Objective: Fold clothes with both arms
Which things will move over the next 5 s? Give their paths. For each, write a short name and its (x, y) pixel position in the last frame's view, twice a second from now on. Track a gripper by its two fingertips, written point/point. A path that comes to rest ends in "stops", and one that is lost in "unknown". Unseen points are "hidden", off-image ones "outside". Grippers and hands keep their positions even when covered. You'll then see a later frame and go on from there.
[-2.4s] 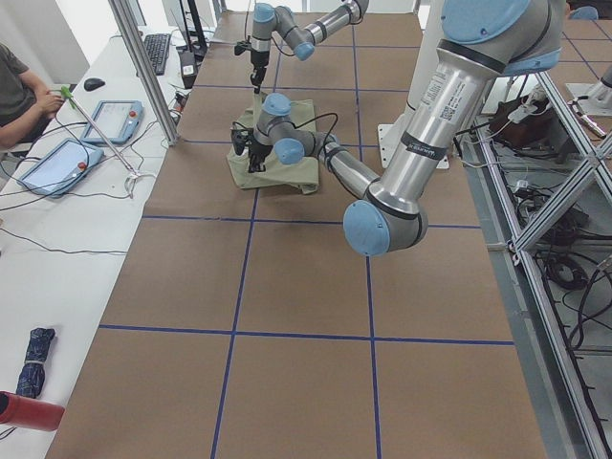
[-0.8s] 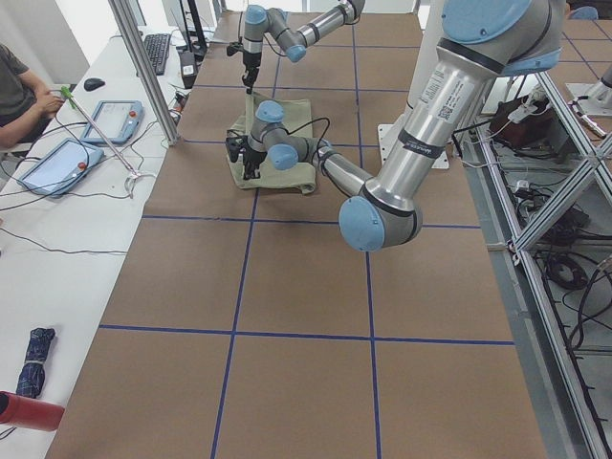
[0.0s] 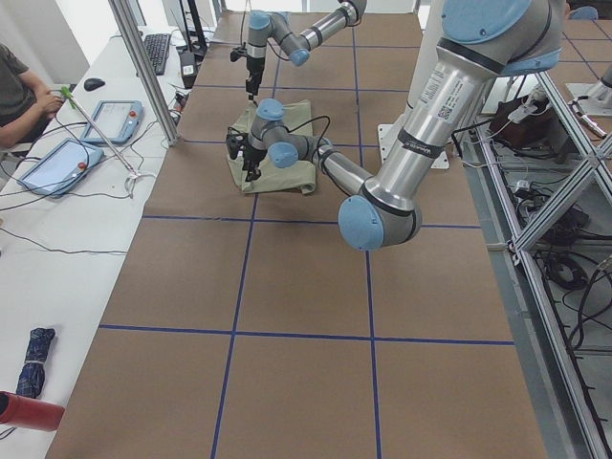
olive green shirt: (274, 147) (274, 147) (274, 147) (274, 147) (274, 147) (274, 147) (275, 146) (287, 137) (307, 126) (319, 120) (327, 117)
robot's left gripper: (248, 181)/(246, 172) (250, 180)/(246, 161) (250, 176)/(246, 156) (251, 171)/(248, 151) (251, 172)/(248, 152) (251, 173)/(248, 153) (251, 170)/(248, 150) (251, 169)/(248, 149) (250, 169)/(247, 149) (253, 170)/(250, 150) (272, 165)/(270, 145)
robot's right gripper: (253, 101)/(256, 97) (255, 100)/(262, 92) (281, 97)/(286, 90) (298, 104)/(303, 96) (304, 108)/(307, 101) (307, 105)/(307, 105) (314, 99)/(314, 99) (336, 91)/(336, 91) (371, 89)/(371, 88) (385, 86)/(384, 84) (355, 84)/(358, 77)

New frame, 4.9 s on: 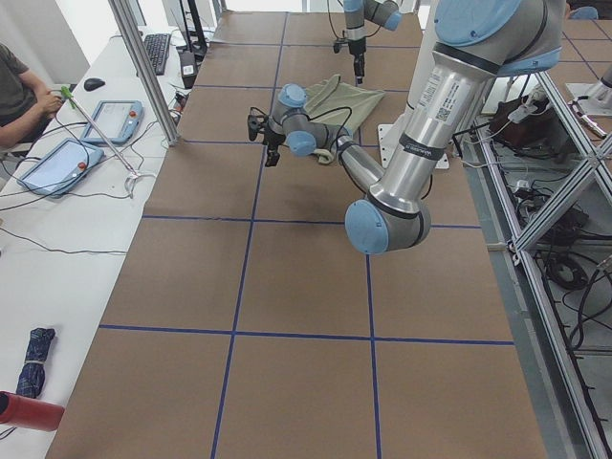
olive green shirt: (327, 117) (326, 117) (326, 117) (326, 117) (326, 117) (323, 119) (319, 121) (309, 128) (299, 134) (290, 135) (282, 136)
robot's left gripper: (266, 166)/(264, 146) (307, 161)/(301, 142) (332, 158)/(323, 140) (333, 164)/(324, 146) (330, 164)/(323, 151) (325, 158)/(324, 156) (303, 158)/(302, 156) (270, 160)/(270, 158) (242, 155)/(241, 153) (227, 139)/(227, 137) (222, 136)/(222, 134)
robot's right gripper: (364, 85)/(366, 79) (324, 74)/(330, 70) (307, 72)/(313, 69) stops

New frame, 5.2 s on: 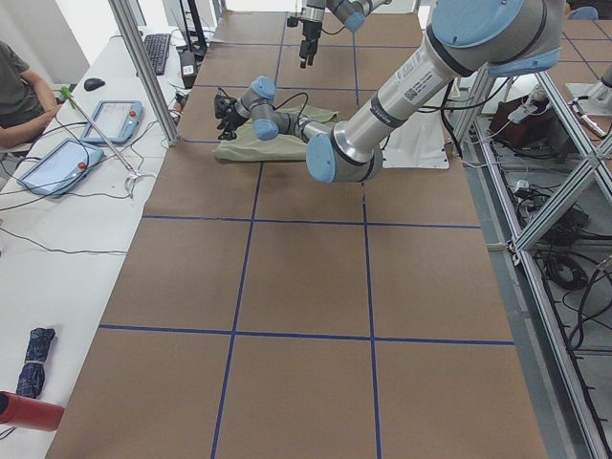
robot's left gripper: (221, 138)/(220, 131) (214, 143)/(212, 123) (229, 155)/(227, 135) (254, 153)/(252, 132) (260, 158)/(259, 136) (262, 160)/(261, 139) (263, 161)/(262, 140) (264, 161)/(263, 140) (266, 159)/(264, 137) (268, 157)/(266, 135) (271, 152)/(269, 131)
robot's right gripper: (304, 70)/(311, 67) (304, 72)/(310, 68) (305, 77)/(309, 71) (308, 101)/(308, 90) (324, 119)/(322, 106) (329, 125)/(326, 110) (330, 124)/(327, 109) (332, 125)/(328, 110) (331, 123)/(328, 108) (329, 114)/(325, 99) (326, 99)/(322, 84)

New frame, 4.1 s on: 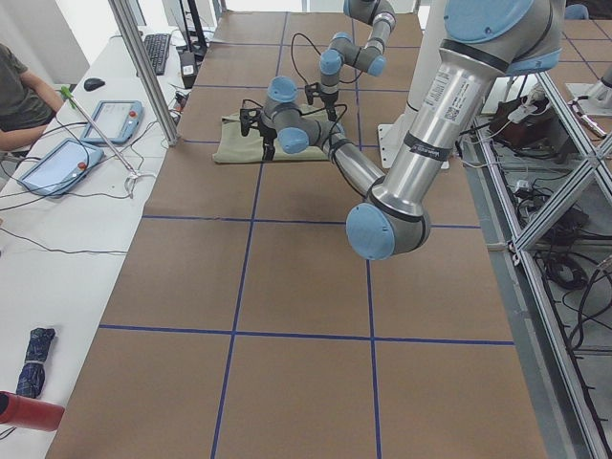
robot's left gripper: (266, 158)/(264, 137) (269, 156)/(267, 135) (271, 152)/(269, 130) (272, 151)/(270, 129) (271, 148)/(269, 126) (272, 137)/(271, 115) (273, 134)/(272, 111) stops
robot's right gripper: (331, 123)/(327, 108) (329, 112)/(325, 98) (325, 98)/(321, 84) (308, 107)/(304, 93) (300, 116)/(295, 102) (293, 119)/(288, 106) (291, 119)/(285, 105) (290, 119)/(285, 105) (287, 116)/(282, 102) (282, 106)/(277, 93) (268, 109)/(263, 95)

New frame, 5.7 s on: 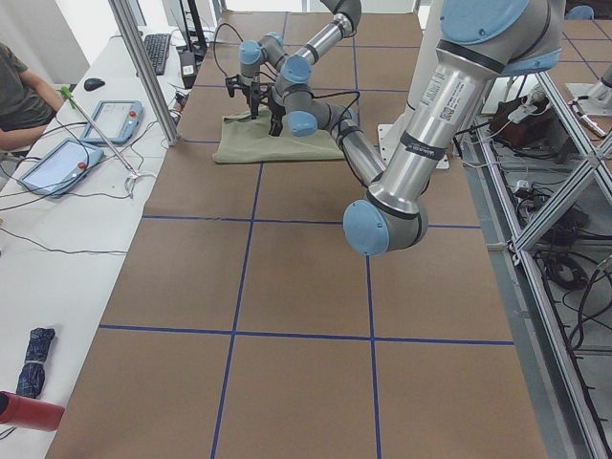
robot's left gripper: (271, 134)/(272, 111) (271, 134)/(272, 111) (271, 133)/(272, 110) (279, 136)/(278, 113) (320, 146)/(315, 126) (349, 153)/(341, 136) (348, 161)/(339, 145) (343, 161)/(335, 146) stops
robot's right gripper: (255, 120)/(250, 106) (250, 117)/(246, 103) (246, 108)/(242, 94) (247, 102)/(244, 89) (270, 83)/(267, 71) (288, 72)/(285, 62) stops

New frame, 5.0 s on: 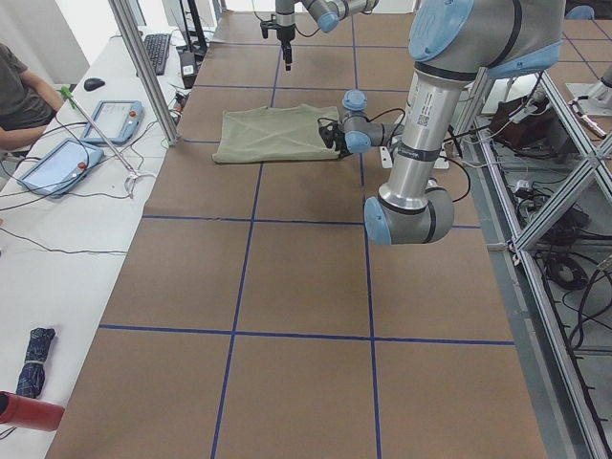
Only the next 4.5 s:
robot's left gripper: (341, 157)/(338, 151) (340, 153)/(340, 152) (342, 146)/(341, 145) (343, 144)/(343, 143) stops
robot's right gripper: (290, 72)/(287, 62) (291, 73)/(289, 63) (306, 84)/(307, 74) (326, 104)/(330, 93) (335, 115)/(340, 105) (335, 119)/(341, 109) (336, 121)/(343, 110) (336, 121)/(344, 110) (337, 121)/(343, 113) (340, 119)/(340, 118)

